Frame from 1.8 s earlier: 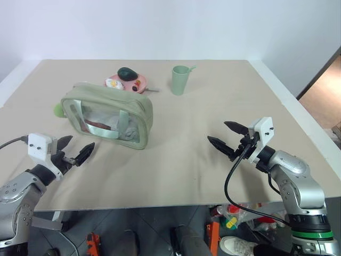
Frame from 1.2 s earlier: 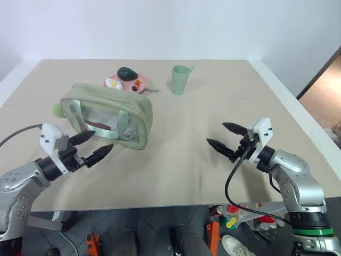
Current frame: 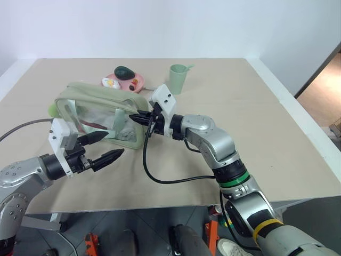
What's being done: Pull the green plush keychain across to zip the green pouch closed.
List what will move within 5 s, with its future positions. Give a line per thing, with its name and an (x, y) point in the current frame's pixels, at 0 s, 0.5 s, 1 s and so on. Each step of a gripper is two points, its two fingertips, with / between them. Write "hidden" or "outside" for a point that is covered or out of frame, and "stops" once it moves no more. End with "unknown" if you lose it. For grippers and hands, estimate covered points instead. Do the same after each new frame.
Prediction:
green pouch with clear window: (103, 115) (137, 119) (172, 124) (179, 125) (179, 125) (180, 125) stops
green plush keychain: (56, 110) (89, 114) (122, 117) (129, 117) (129, 116) (129, 114) (153, 85) (172, 85) (175, 97) (167, 107) (157, 116)
left gripper: (109, 132)/(124, 149) (102, 127)/(119, 141) (96, 121)/(113, 132) (98, 118)/(112, 125) (112, 115)/(120, 120) (127, 111)/(128, 115) (149, 78)/(151, 83) (168, 76)/(171, 82) (163, 86)/(173, 98) (145, 92)/(158, 105) (125, 98)/(140, 111)
right gripper: (137, 110)/(128, 116) (174, 115)/(167, 120) (212, 120)/(206, 124) (220, 121)/(215, 125) stops

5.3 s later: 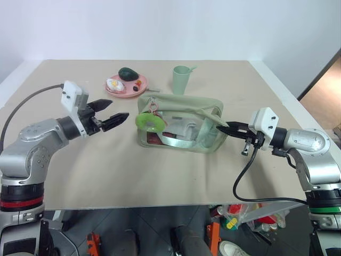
green plush keychain: (150, 122) (153, 121) (158, 121) (160, 122) (161, 120) (162, 120) (159, 123) (157, 124) (157, 124) (156, 123) (165, 111)
left gripper: (112, 101)/(129, 114) (123, 107)/(139, 119) (131, 106)/(145, 119) (140, 105)/(151, 116) (147, 107)/(152, 111) (149, 108)/(153, 110) (145, 112)/(149, 115) (143, 113)/(148, 115) (143, 113)/(148, 115) (145, 112)/(150, 114) (147, 112)/(152, 114)
right gripper: (221, 123)/(216, 127) (222, 123)/(217, 127) (223, 124)/(218, 128) (224, 124)/(218, 129) (225, 124)/(218, 130) (224, 120)/(211, 137) (195, 112)/(182, 134) (177, 115)/(162, 134) (170, 115)/(157, 132) (166, 117)/(158, 125) (174, 104)/(169, 109)

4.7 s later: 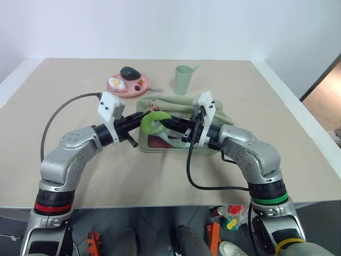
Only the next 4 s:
green pouch with clear window: (184, 125) (187, 124) (190, 124) (190, 122) (189, 121) stops
green plush keychain: (155, 122) (171, 103) (187, 84) (210, 87) (243, 98) (249, 116) (234, 137) hidden hidden
left gripper: (146, 112)/(150, 114) (148, 113)/(153, 115) (150, 113)/(155, 115) (150, 111)/(154, 113) (149, 109)/(154, 111) (149, 110)/(154, 112) (150, 110)/(154, 112) (140, 106)/(151, 113) (131, 102)/(148, 114)
right gripper: (164, 117)/(159, 121) (180, 95)/(176, 101) (196, 73)/(192, 80) (220, 76)/(215, 83) (252, 89)/(248, 95) (257, 110)/(253, 114) (241, 133)/(237, 136) (245, 120)/(237, 132) (254, 107)/(241, 127)

